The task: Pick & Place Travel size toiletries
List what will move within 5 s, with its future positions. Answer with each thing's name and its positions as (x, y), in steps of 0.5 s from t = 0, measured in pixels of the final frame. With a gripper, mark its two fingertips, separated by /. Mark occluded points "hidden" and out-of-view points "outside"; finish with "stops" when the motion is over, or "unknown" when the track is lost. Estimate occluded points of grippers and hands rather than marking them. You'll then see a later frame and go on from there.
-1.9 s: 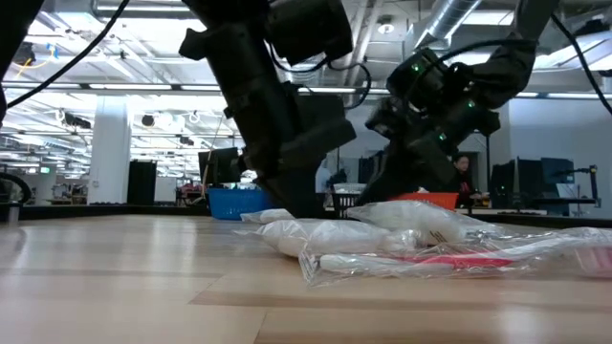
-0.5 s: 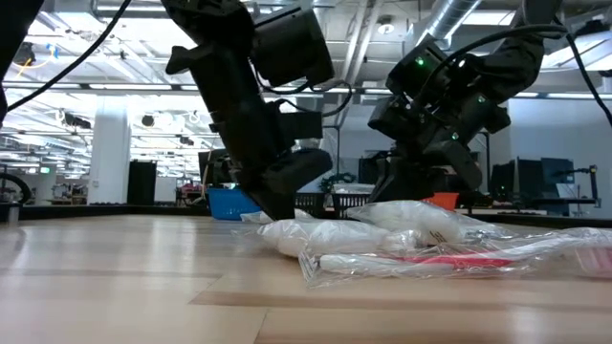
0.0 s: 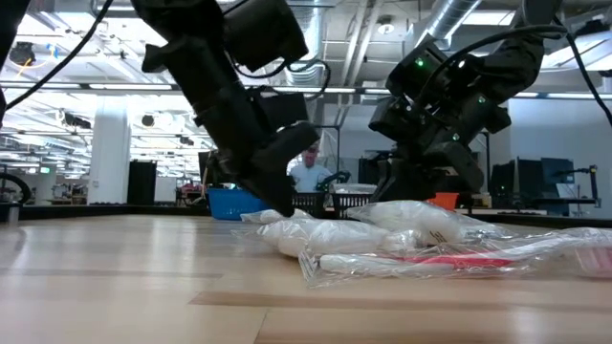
robot's left gripper: (291, 213)/(291, 213) (297, 217)/(297, 217) (298, 217)/(298, 217) (298, 217)/(298, 217) (285, 230)/(285, 230) (286, 231)/(286, 231) (289, 232)/(289, 232) (292, 233)/(292, 233) (295, 232)/(295, 232) (288, 241)/(288, 241) (287, 244)/(287, 244)
robot's right gripper: (365, 217)/(365, 217) (364, 213)/(364, 213) (361, 209)/(359, 208) (363, 207)/(353, 205) (362, 206)/(352, 203) (355, 203)/(344, 196) (358, 210)/(344, 195) (361, 218)/(350, 202) (365, 220)/(352, 200) (372, 225)/(356, 204) (353, 254)/(338, 230)

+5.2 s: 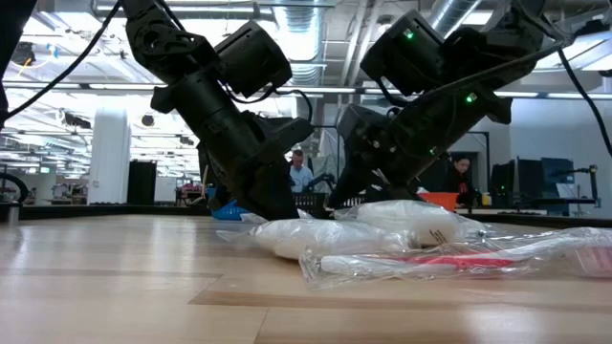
round dark brown soap: (323, 219) (323, 219) (323, 219) (323, 216) (348, 149) (356, 101) (334, 82) (311, 133) (301, 176) (298, 182) (297, 181)
robot's left gripper: (288, 244)/(288, 244) (296, 238)/(296, 238) (300, 233)/(300, 233) (302, 199)/(302, 199) (260, 142)/(260, 142) (255, 148)/(255, 148) stops
robot's right gripper: (345, 239)/(335, 217) (345, 243)/(339, 231) (343, 238)/(342, 237) (345, 231)/(345, 231) (362, 156)/(362, 156) (362, 97)/(362, 97) (347, 61)/(347, 61) (309, 139)/(309, 139) (309, 185)/(309, 185) (304, 179)/(304, 179) (304, 179)/(304, 179)

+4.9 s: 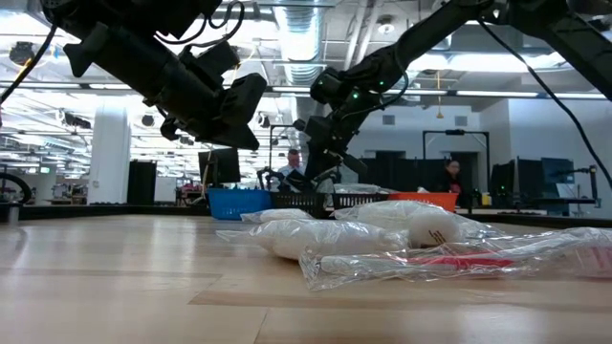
robot's left gripper: (257, 146)/(257, 146) (257, 146)/(257, 146) (257, 146)/(257, 146) (257, 146)/(257, 146) (257, 146)/(257, 146) (257, 146)/(257, 146) (258, 146)/(258, 146) (260, 149)/(260, 149) (260, 149)/(260, 149) (259, 149)/(260, 149) (252, 158)/(252, 158)
robot's right gripper: (304, 179)/(304, 179) (303, 179)/(303, 179) (303, 179)/(303, 179) (304, 179)/(303, 179) (308, 182)/(303, 177) (317, 168)/(312, 162) (323, 97)/(324, 93) (354, 80)/(355, 82) (367, 68)/(366, 75) (369, 42)/(365, 52) (324, 145)/(324, 147)

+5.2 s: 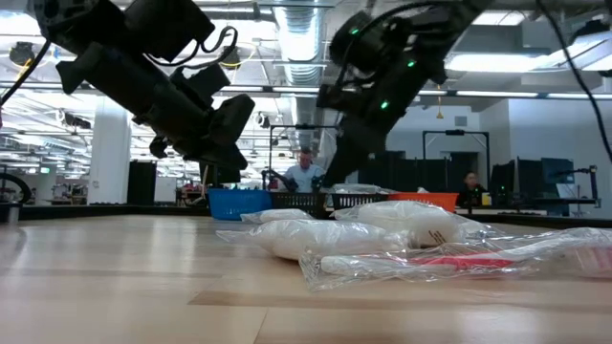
white vanity pack: (279, 217) (279, 217) (280, 217) (280, 217) (281, 217) (286, 217) stops
robot's right gripper: (323, 185)/(324, 183) (306, 209)/(307, 204) (298, 218)/(299, 212) (299, 218)/(301, 213) (304, 215)/(305, 215) (307, 217)/(307, 217) (306, 207)/(306, 207) (297, 163)/(297, 160) (304, 208)/(311, 196) (303, 212)/(312, 201) (303, 211)/(311, 202)

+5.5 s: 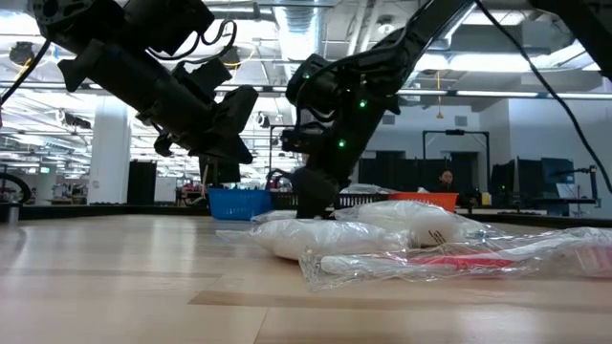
white vanity pack: (290, 218) (299, 136) (308, 53) hidden hidden hidden hidden hidden hidden hidden hidden
robot's left gripper: (251, 160)/(251, 160) (251, 159)/(251, 159) (251, 155)/(251, 155) (262, 145)/(262, 145) outside outside outside outside outside outside outside
robot's right gripper: (302, 234)/(311, 223) (306, 231)/(306, 231) (306, 129)/(306, 129) outside outside outside outside outside outside outside outside

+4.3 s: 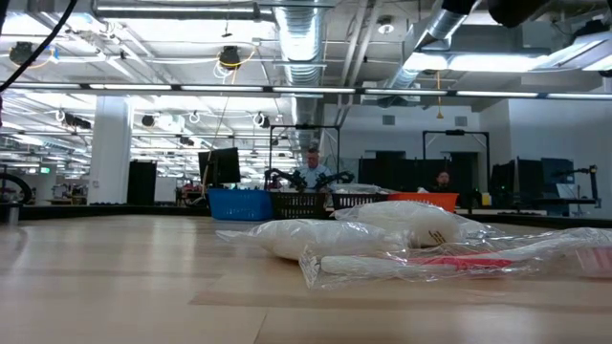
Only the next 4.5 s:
white vanity pack: hidden hidden hidden hidden hidden hidden (344, 40) (342, 48) (339, 57) (337, 60)
robot's left gripper: outside outside outside outside outside outside (324, 6)/(324, 6) (328, 2)/(328, 2) (324, 19)/(324, 19) (324, 22)/(324, 22)
robot's right gripper: outside outside outside outside outside outside outside outside (358, 11)/(341, 35) (345, 41)/(336, 57)

